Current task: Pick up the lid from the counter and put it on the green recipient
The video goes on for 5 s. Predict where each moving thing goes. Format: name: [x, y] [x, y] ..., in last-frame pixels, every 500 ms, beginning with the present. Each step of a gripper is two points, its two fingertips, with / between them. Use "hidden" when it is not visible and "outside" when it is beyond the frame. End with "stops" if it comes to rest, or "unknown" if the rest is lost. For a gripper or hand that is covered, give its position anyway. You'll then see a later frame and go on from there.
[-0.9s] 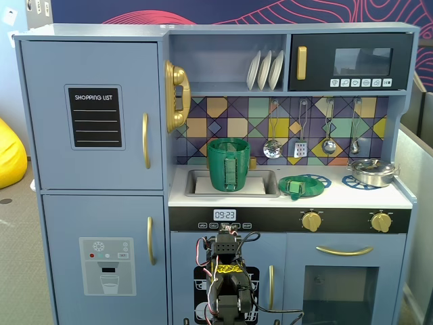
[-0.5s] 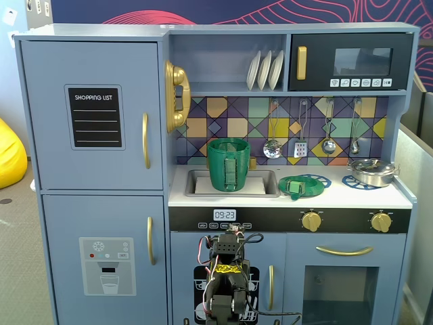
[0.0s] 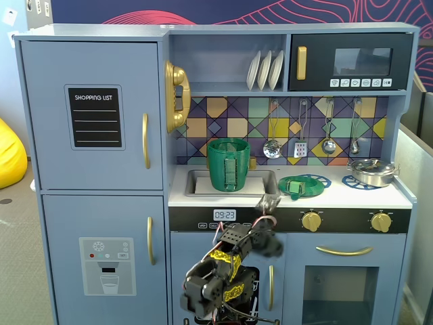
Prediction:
green round lid: [301, 186] [301, 186] [301, 186] [301, 186] [299, 185] [276, 161] [248, 132] [225, 133] [228, 135] [229, 137] [229, 142]
black robot gripper: [272, 244]/[279, 245] [284, 199]/[299, 200] [288, 191]/[304, 191] [291, 188]/[303, 189] [289, 185]/[300, 187] [267, 161]/[279, 162] [241, 132]/[254, 133] [219, 134]/[233, 134] [222, 135]/[235, 135] [223, 139]/[236, 139] [223, 143]/[236, 143]

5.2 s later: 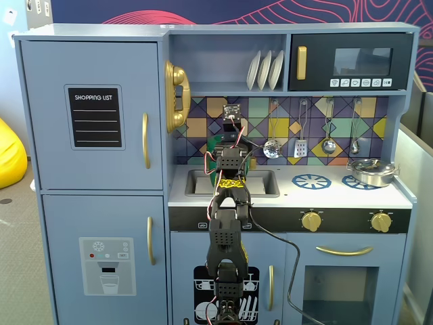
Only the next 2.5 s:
black robot gripper: [223, 145]/[236, 145] [221, 144]/[238, 144] [220, 154]/[241, 154] [224, 194]/[240, 194] [228, 231]/[235, 231] [226, 236]/[231, 236]

